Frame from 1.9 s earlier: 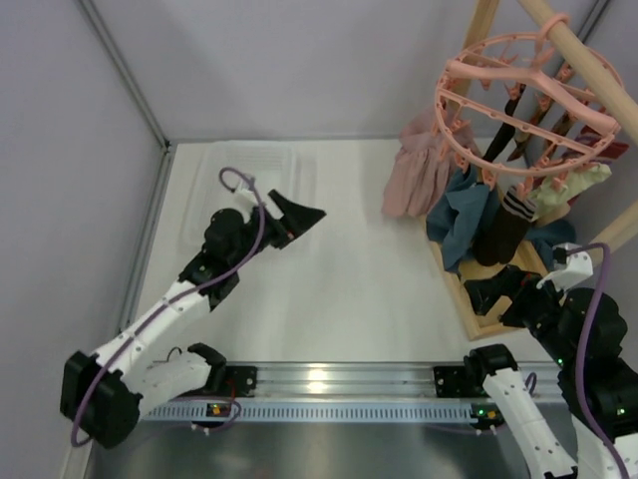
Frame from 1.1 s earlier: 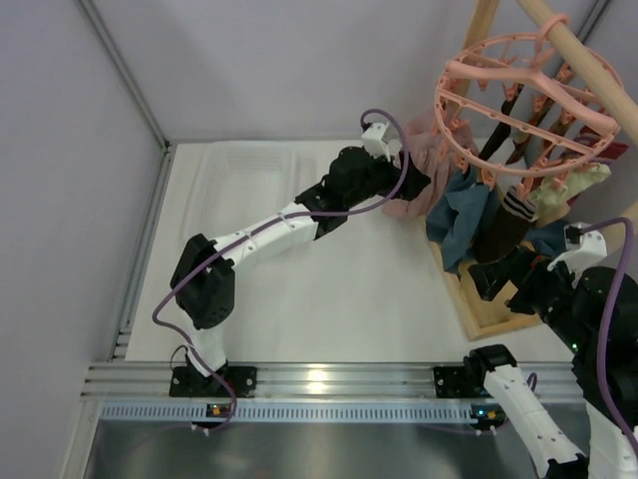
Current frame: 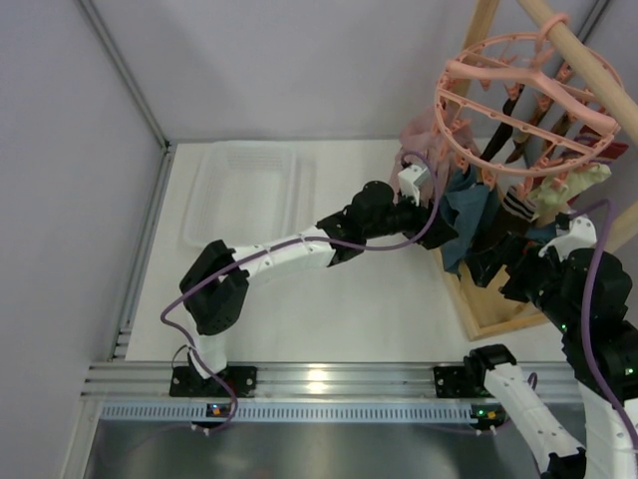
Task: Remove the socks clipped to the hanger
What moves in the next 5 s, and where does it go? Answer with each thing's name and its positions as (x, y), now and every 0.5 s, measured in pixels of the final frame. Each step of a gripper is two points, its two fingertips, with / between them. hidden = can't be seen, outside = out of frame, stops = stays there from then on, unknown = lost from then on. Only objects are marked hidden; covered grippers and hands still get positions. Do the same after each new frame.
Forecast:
brown sock with striped cuff: (503, 228) (502, 229) (470, 217) (393, 177) (431, 207) (446, 213) (452, 217) (449, 219) (445, 219) (442, 220) (441, 222)
pale yellow sock: (547, 200) (545, 200) (503, 208) (432, 179) (475, 205) (495, 208) (493, 209) (487, 208) (483, 210) (484, 212) hidden
pale yellow sock: (583, 181) (581, 181) (547, 201) (478, 188) (506, 203) (533, 201) (537, 197) (530, 201) hidden (538, 203) (536, 203)
beige sock with purple stripes and red toe: (583, 180) (582, 180) (564, 195) (475, 221) (520, 228) (552, 201) (546, 206) (540, 210) (536, 211) (535, 210) (551, 204)
blue cloth: (465, 218) (463, 218) (443, 183) (431, 180) (419, 182) (420, 185) stops
robot's left gripper: (438, 219)/(457, 232) (464, 207)/(465, 207) (423, 125)/(424, 125) (381, 124)/(407, 126) (382, 163)/(406, 170) (404, 198)/(421, 206) (437, 237)/(461, 252) (449, 232)/(455, 235) (438, 237)/(439, 237) (433, 238)/(434, 239) (433, 238)/(434, 239)
robot's right gripper: (468, 256)/(506, 266) (475, 270)/(513, 279) (475, 266)/(514, 275) (468, 247)/(508, 257) (462, 239)/(500, 246) (456, 242)/(494, 249) (459, 247)/(497, 254) (459, 246)/(496, 254) (453, 201)/(482, 208) (457, 172)/(478, 177) (445, 166)/(470, 171)

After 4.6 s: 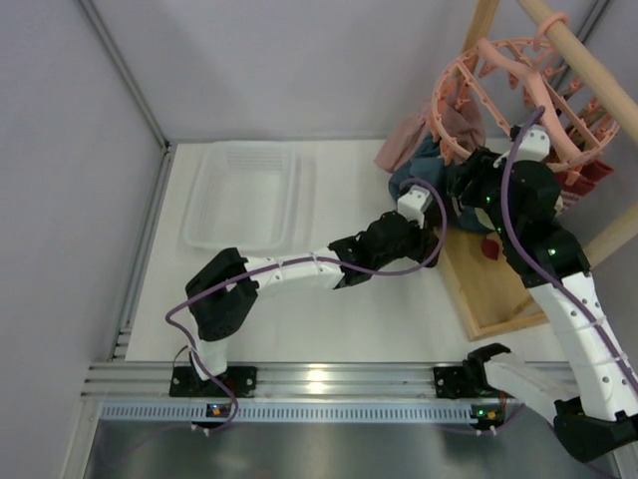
brown sock with striped cuff: (442, 222) (440, 222) (427, 226) (399, 231) (288, 175) (248, 195) (244, 206) stops
beige sock with purple stripes and red toe: (536, 210) (553, 204) (553, 204) (553, 205) (552, 206) (551, 206) (551, 205) (546, 204) (535, 208) (530, 214) (530, 214)
robot's left gripper: (434, 237)/(435, 237) (432, 239)/(433, 239) (430, 240)/(431, 241) (418, 238)/(419, 239) (283, 135)/(284, 135) (236, 184)/(254, 173) (286, 172)/(318, 166) (405, 220)/(415, 224) (436, 216)/(449, 222) (433, 205)/(446, 210) (434, 206)/(447, 210)
robot's right gripper: (451, 169)/(472, 173) (451, 164)/(475, 169) (457, 161)/(475, 165) (464, 161)/(466, 162) (465, 163)/(466, 164) (464, 164)/(466, 164) (462, 165)/(466, 166) (433, 173)/(471, 180) (480, 190)/(516, 198) (484, 191)/(517, 195) (488, 176)/(517, 178)

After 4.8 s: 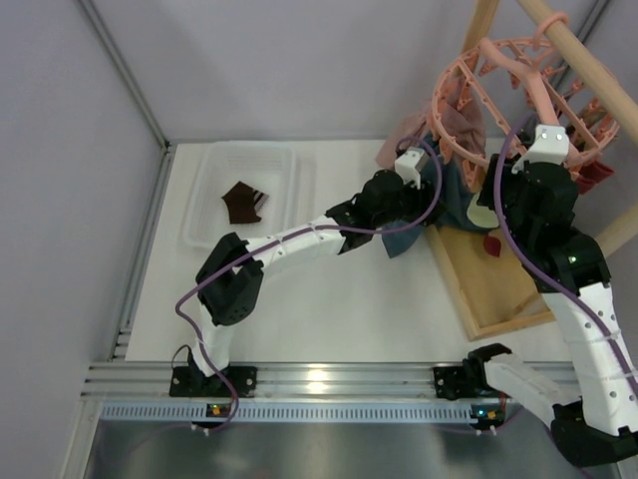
pale yellow sock: (482, 210) (480, 210) (482, 212) (484, 217) (486, 222) (480, 224) (474, 225) (465, 218) (462, 218) (461, 217) (444, 215)
robot's left gripper: (433, 204)/(446, 209) (436, 216)/(460, 229) (454, 214)/(480, 232) (468, 215)/(487, 233) (487, 221)/(492, 227) (483, 240)/(483, 240) (476, 235)/(476, 235) (466, 227)/(466, 227) (462, 227)/(462, 227) (460, 228)/(460, 228) (447, 236)/(447, 236)
robot's right gripper: (490, 178)/(520, 181) (482, 177)/(510, 179) (478, 179)/(505, 180) (481, 180)/(509, 181) (483, 180)/(512, 181) (482, 182)/(510, 184) (486, 181)/(514, 183) (482, 177)/(509, 179) (470, 176)/(493, 176) (485, 172)/(489, 172) (484, 172)/(488, 172)

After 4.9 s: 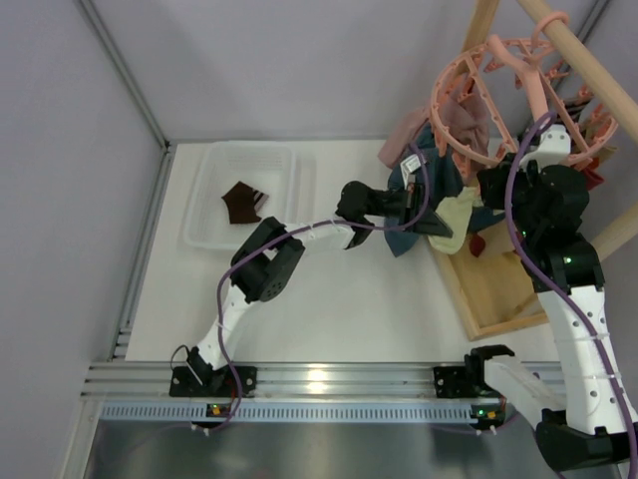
pale yellow sock: (454, 220) (372, 179) (265, 174) (247, 206) stops
pale yellow sock: hidden hidden (504, 205) (507, 205) hidden hidden (512, 205) (496, 205) (490, 203) (483, 201) (483, 202)
beige sock with purple stripes and red toe: (518, 219) (521, 219) (521, 219) (523, 219) (524, 219) (529, 218) (522, 222) (512, 222) (523, 218) (505, 221) (506, 221)
blue cloth: (426, 194) (429, 195) (431, 196) (431, 196) (431, 196) (432, 196) (432, 195) (431, 188) (432, 186) (432, 181) (432, 180)
robot's left gripper: (452, 233)/(452, 233) (402, 224)/(402, 224) (261, 174)/(261, 174) (245, 195)/(276, 183) (364, 195)/(379, 197) (440, 232)/(454, 239) (411, 186)/(429, 188) (409, 159)/(426, 161) (404, 189)/(419, 193) (437, 196)/(456, 219) (458, 193)/(479, 221)
robot's right gripper: (485, 172)/(489, 172) (483, 172)/(487, 173) (482, 173)/(486, 174) (481, 174)/(485, 174) (453, 179)/(489, 184) (473, 192)/(512, 197) (500, 180)/(543, 191) (488, 174)/(526, 181) (487, 171)/(509, 174) (482, 171)/(500, 174) (477, 171)/(495, 174)

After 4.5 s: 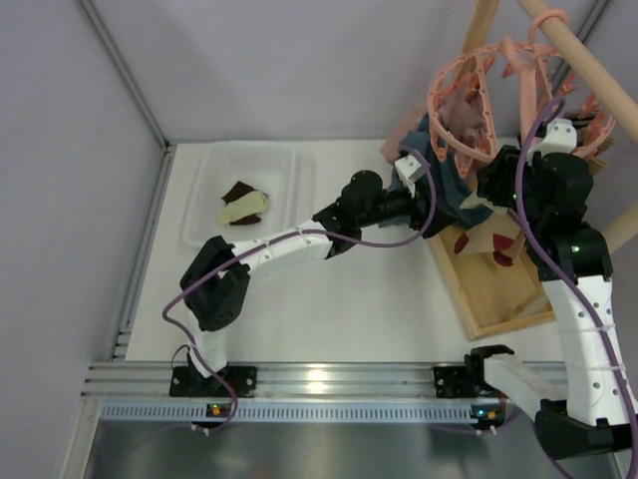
pale yellow sock: (482, 201) (483, 202) (483, 203) (483, 205) (423, 192) (362, 179) (290, 165) (273, 184) (265, 207) (259, 225) (259, 225)
beige sock with purple stripes and red toe: (503, 222) (506, 221) (509, 221) (512, 221) (512, 220) (512, 219) (512, 219) (513, 218) stops
robot's left gripper: (439, 194)/(457, 218) (459, 192)/(481, 220) (476, 198)/(476, 198) (481, 211)/(481, 211) (482, 214)/(482, 214) (455, 226)/(455, 227) (282, 163)/(282, 163) (227, 210)/(252, 191) (292, 184)/(324, 175) (413, 217)/(430, 222) (486, 240)/(509, 267)
robot's right gripper: (481, 171)/(500, 174) (477, 171)/(495, 174) (475, 170)/(496, 173) (481, 169)/(503, 173) (493, 167)/(501, 168) (494, 165)/(501, 166) (492, 165)/(499, 166) (490, 165)/(497, 166) (482, 165)/(493, 167) (459, 174)/(499, 182) (466, 179)/(507, 187)

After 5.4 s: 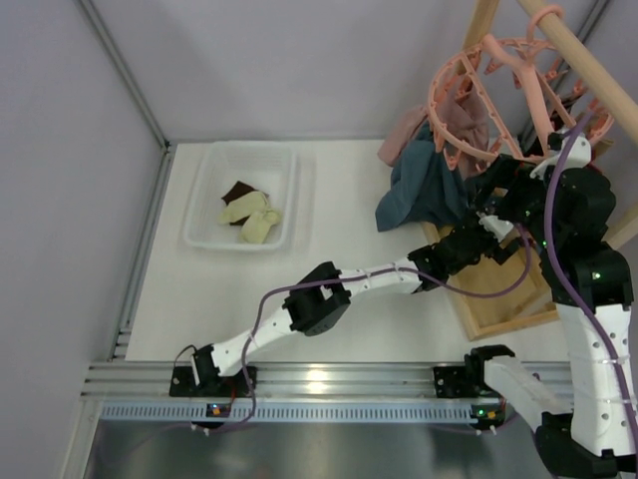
beige sock with purple stripes and red toe: (518, 217) (518, 217) (502, 216) (460, 219) (430, 209) (426, 209) (425, 209) (425, 209) (426, 211) (452, 222) (451, 240)
robot's left gripper: (490, 212)/(517, 238) (491, 229)/(493, 231) (483, 244)/(483, 244) (425, 250)/(425, 250) (380, 233)/(380, 233) (375, 238)/(375, 238) (375, 239)/(375, 239) (375, 240)/(375, 240) (375, 242)/(375, 242) (409, 249)/(409, 249) (424, 265)/(424, 265)
robot's right gripper: (468, 180)/(510, 187) (471, 181)/(514, 188) (479, 187)/(523, 194) (489, 191)/(535, 198) (484, 182)/(528, 188) (478, 172)/(504, 175) (483, 166)/(503, 170) (491, 162)/(510, 165) (489, 164)/(496, 165) (486, 158)/(494, 159) (484, 162)/(492, 163)

